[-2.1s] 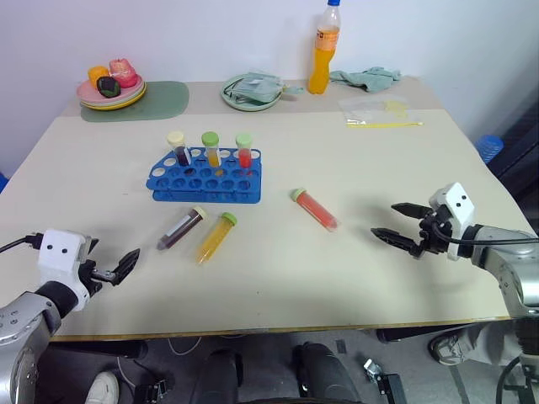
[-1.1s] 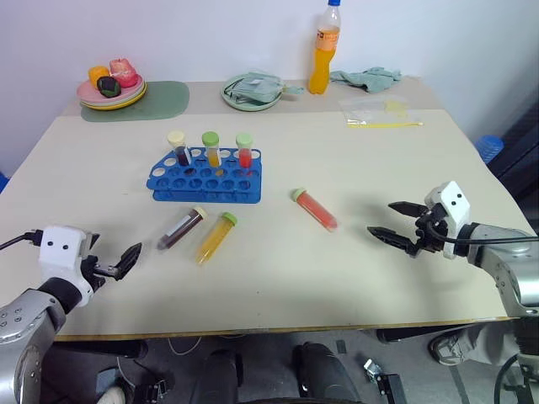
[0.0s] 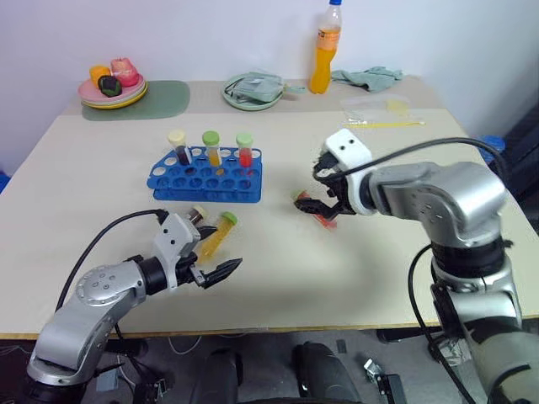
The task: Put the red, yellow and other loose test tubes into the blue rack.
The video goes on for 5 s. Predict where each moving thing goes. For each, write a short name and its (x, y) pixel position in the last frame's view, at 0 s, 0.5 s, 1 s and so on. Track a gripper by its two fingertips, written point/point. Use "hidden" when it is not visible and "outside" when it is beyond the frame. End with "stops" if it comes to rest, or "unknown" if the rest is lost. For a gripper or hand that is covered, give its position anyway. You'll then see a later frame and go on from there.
red test tube with pale green cap: (315, 210) (315, 210) (293, 193) (264, 170) (246, 161) (236, 160) (227, 159) (227, 163) (231, 170) (234, 174) (231, 175)
yellow test tube with green cap: (216, 238) (216, 238) (213, 238) (210, 238) (208, 238) (207, 239) (207, 239) stops
left gripper: (217, 228)/(243, 258) (231, 232)/(255, 262) (214, 229)/(244, 257) (191, 222)/(228, 247) (162, 210)/(199, 228) (163, 211)/(199, 230) (163, 213)/(200, 232) (166, 212)/(201, 231) (168, 209)/(204, 228) (173, 208)/(209, 226) (193, 219)/(224, 237)
right gripper: (314, 174)/(294, 203) (311, 188)/(288, 207) (293, 179)/(273, 195) (267, 160)/(250, 173) (251, 155)/(235, 164) (241, 153)/(226, 161) (232, 151)/(216, 159) (231, 151)/(213, 160) (238, 147)/(214, 161) (252, 134)/(224, 160) (271, 197)/(267, 242)

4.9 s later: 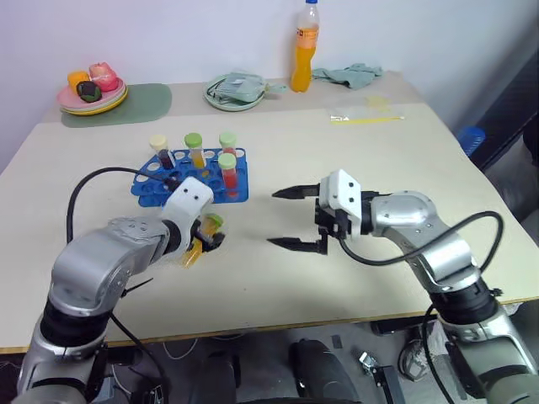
red test tube with pale green cap: (230, 175) (239, 173) (239, 173) (244, 173) stops
yellow test tube with green cap: (202, 241) (211, 237) (199, 234) (185, 154) (208, 152) (214, 156) (214, 158) (212, 166) (211, 173) stops
left gripper: (192, 218)/(223, 237) (201, 227)/(229, 243) (194, 219)/(214, 229) (175, 144)/(195, 146) (199, 139)/(216, 140) (206, 142)/(223, 144) (202, 143)/(221, 145) (178, 149)/(211, 153) (150, 163)/(194, 169) (149, 198)/(183, 215) (167, 211)/(190, 227)
right gripper: (271, 195)/(267, 240) (269, 207)/(266, 253) (268, 211)/(263, 258) (260, 205)/(251, 250) (263, 194)/(248, 234) (265, 193)/(249, 232) (265, 193)/(249, 233) (266, 194)/(250, 234) (271, 193)/(256, 235) (273, 191)/(262, 235) (269, 195)/(258, 239)

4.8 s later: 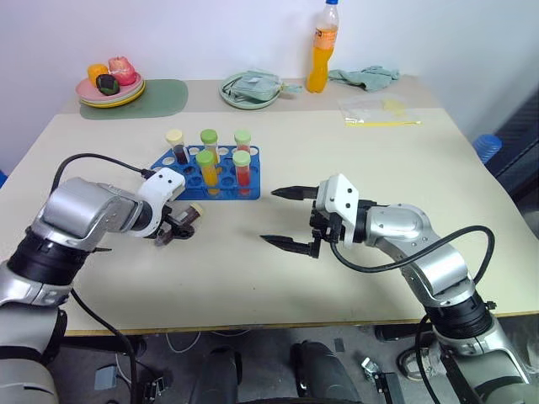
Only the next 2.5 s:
dark brown test tube with cream cap: (180, 225) (175, 217) (157, 168) (164, 150) (175, 154) (177, 157)
left gripper: (165, 211)/(192, 231) (170, 210)/(186, 221) (152, 160)/(169, 165) (156, 141)/(174, 142) (165, 145)/(184, 144) (168, 148)/(186, 146)
right gripper: (270, 193)/(259, 236) (267, 199)/(256, 243) (270, 189)/(255, 229) (269, 183)/(251, 222) stops

